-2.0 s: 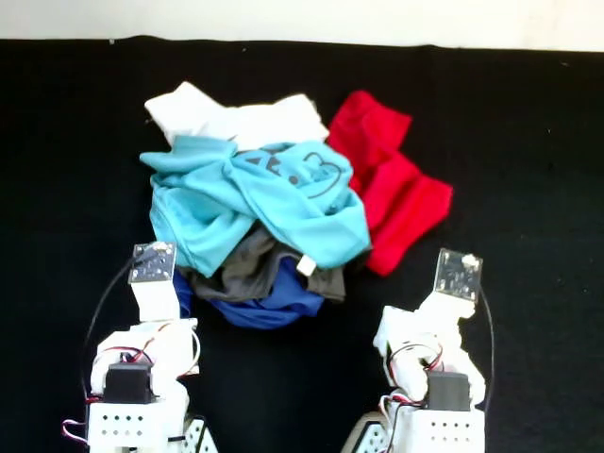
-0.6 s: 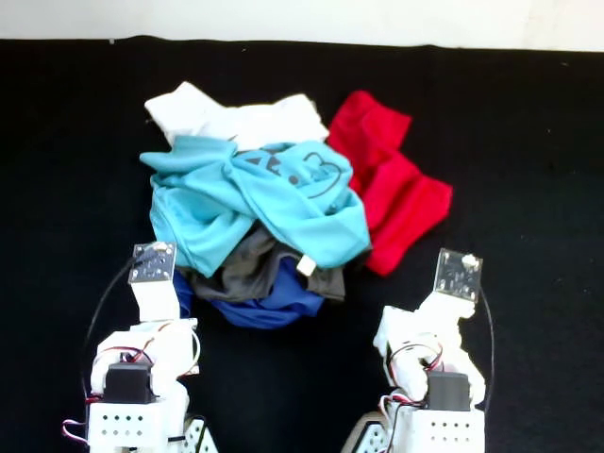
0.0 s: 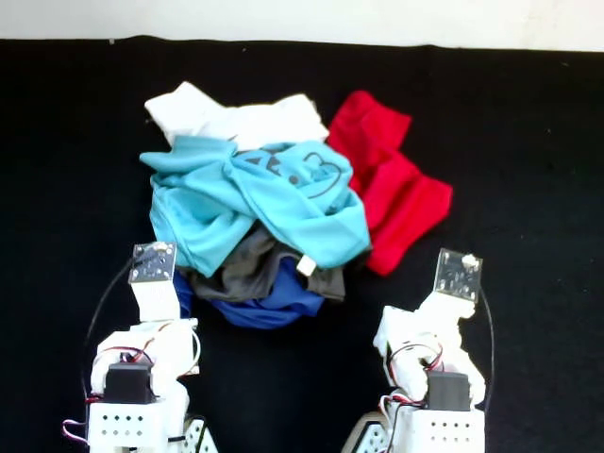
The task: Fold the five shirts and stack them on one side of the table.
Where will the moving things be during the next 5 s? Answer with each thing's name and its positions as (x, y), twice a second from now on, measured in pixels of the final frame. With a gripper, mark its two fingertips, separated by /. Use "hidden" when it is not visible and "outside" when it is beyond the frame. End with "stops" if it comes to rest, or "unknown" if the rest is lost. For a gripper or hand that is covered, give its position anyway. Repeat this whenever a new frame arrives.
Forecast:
turquoise shirt: (257, 201) (257, 201) (257, 201) (258, 204) (191, 209) (55, 226) (8, 230) (23, 226) (23, 226) (23, 226) hidden
dark grey shirt: (262, 247) (262, 247) (262, 247) (258, 249) (199, 253) (77, 260) (28, 262) (28, 262) (28, 262) hidden hidden
dark blue shirt: (238, 259) (238, 259) (238, 259) (238, 259) (236, 258) (235, 257) (234, 257) (234, 257) (234, 257) (59, 219) (33, 234)
left gripper: (179, 307)/(173, 308) (216, 279)/(189, 272) (275, 237)/(193, 247) (290, 225)/(244, 220) (272, 225)/(253, 216) outside outside (213, 245)/(132, 212) (232, 257)/(213, 249) (8, 226)/(0, 222) (25, 178)/(0, 192)

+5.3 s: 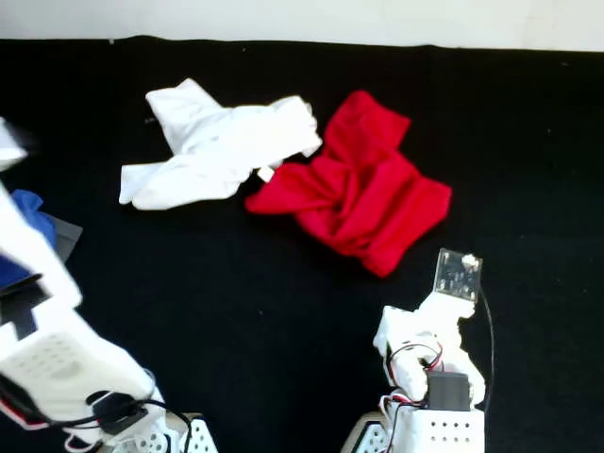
white shirt: (217, 144) (217, 144) (134, 159) (51, 174) (28, 182) (30, 186) stops
left gripper: (36, 149)/(0, 175) (224, 162)/(156, 156) outside outside outside (159, 147)/(80, 151) (173, 180)/(91, 176) (178, 191)/(94, 184) (177, 192)/(93, 185) (247, 191)/(177, 184) (273, 207)/(225, 197)
right gripper: (413, 316)/(422, 318) (413, 316)/(422, 318) (413, 316)/(422, 318) (413, 316)/(422, 318) (413, 316)/(422, 318) (413, 316)/(422, 318) (401, 272)/(414, 275) (411, 208)/(447, 201) (422, 132)/(472, 129) (417, 152)/(467, 148) (417, 170)/(466, 166)

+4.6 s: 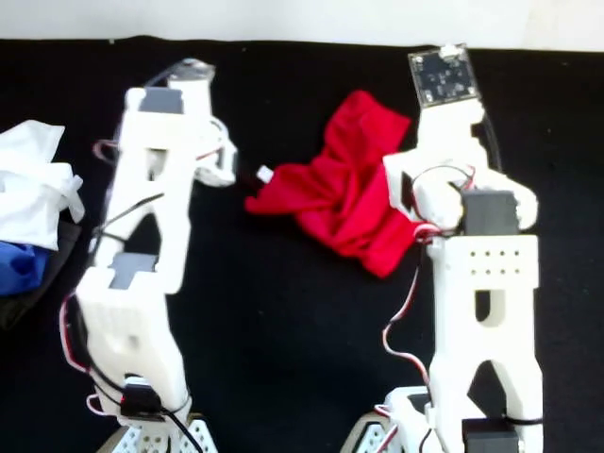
red shirt: (360, 187) (360, 187) (326, 190) (292, 193) (267, 184) (255, 155) (243, 126) (251, 178) (259, 230) (265, 260) (267, 260)
left gripper: (264, 191)/(198, 184) (275, 211)/(231, 200) (213, 220)/(182, 212) (151, 228)/(133, 224) (103, 209)/(93, 207) (76, 148)/(65, 146) (49, 87)/(38, 85) (71, 161)/(61, 159) (93, 236)/(84, 234) (107, 280)/(98, 278) (107, 280)/(98, 278)
right gripper: (415, 160)/(464, 156) (417, 173)/(466, 168) (396, 165)/(431, 162) (376, 158)/(396, 156) (362, 139)/(373, 138) (357, 103)/(369, 101) (353, 66)/(365, 64) (363, 150)/(382, 138) (373, 233)/(398, 211) (350, 247)/(384, 224) (281, 190)/(318, 174)

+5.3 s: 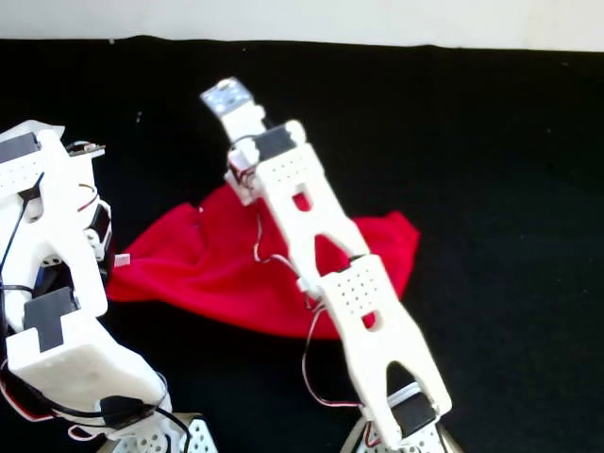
red shirt: (267, 260) (267, 260) (293, 214) (319, 167) (335, 122) (315, 123) (240, 230) (223, 263) (217, 268) (211, 273) (236, 242)
left gripper: (107, 280)/(98, 278) (107, 280)/(98, 278) (125, 209)/(113, 205) (142, 138)/(128, 132) (140, 78)/(121, 71) (92, 79)/(70, 68) (77, 137)/(62, 132) (87, 200)/(73, 197) (79, 232)/(66, 228) (67, 256)/(55, 252) (91, 257)/(79, 253)
right gripper: (242, 185)/(274, 170) (248, 186)/(259, 180) (345, 120)/(358, 116) (442, 53)/(458, 52) (532, 0)/(551, 0) (559, 0)/(579, 0) (570, 0)/(592, 0) (458, 87)/(504, 79) (333, 184)/(368, 175) (213, 278)/(226, 271) (266, 204)/(276, 198)

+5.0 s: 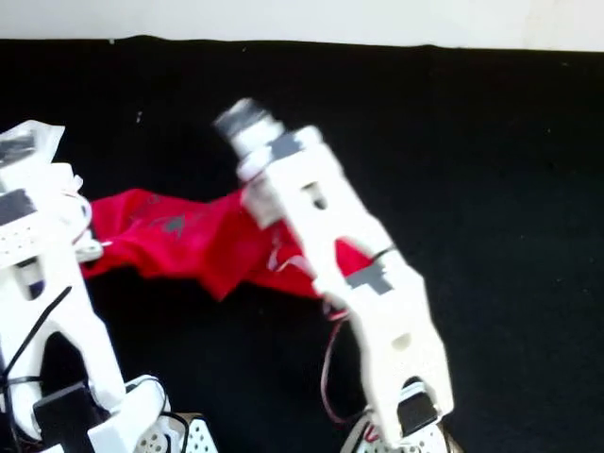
red shirt: (236, 242) (244, 234) (243, 236) (244, 234) stops
left gripper: (91, 257)/(79, 253) (109, 252)/(97, 248) (112, 251)/(101, 248) (113, 251)/(102, 248) (113, 251)/(102, 248) (113, 251)/(102, 248) (113, 251)/(102, 248) (115, 250)/(104, 247) (121, 248)/(109, 245) stops
right gripper: (266, 204)/(276, 198) (280, 195)/(300, 185) (270, 207)/(298, 193) (288, 188)/(317, 177) (290, 206)/(314, 195) (282, 220)/(304, 209) (275, 234)/(295, 223) (271, 234)/(293, 222) (275, 211)/(302, 198) (277, 216)/(304, 203) (283, 226)/(296, 219)

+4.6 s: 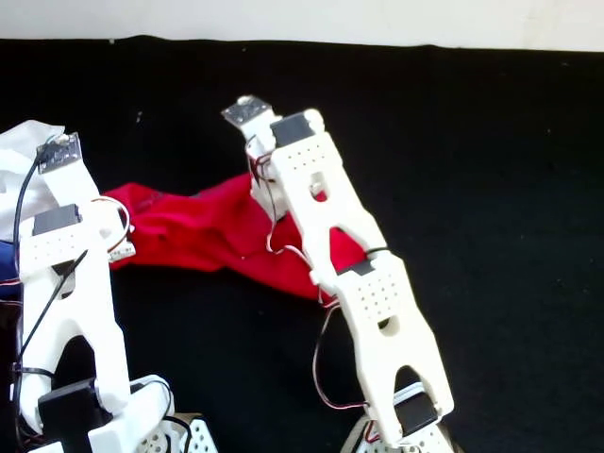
red shirt: (248, 234) (248, 235) (261, 228) (274, 221) (267, 227) (262, 230) (262, 229) (273, 217) (299, 189) (318, 168) (332, 153)
left gripper: (124, 247)/(112, 244) (124, 247)/(112, 244) (161, 259)/(150, 256) (198, 270)/(187, 267) (202, 298)/(173, 292) (207, 310)/(171, 303) (210, 299)/(185, 295) (193, 266)/(180, 263) (158, 198)/(145, 193) (132, 164)/(117, 159) (112, 143)/(97, 140)
right gripper: (277, 217)/(304, 204) (284, 228)/(294, 223) (333, 207)/(344, 202) (382, 185)/(393, 181) (383, 186)/(393, 182) (383, 186)/(394, 182) (383, 186)/(394, 182) (401, 163)/(412, 160) (444, 104)/(457, 104) (495, 52)/(514, 50) (538, 11)/(562, 8)

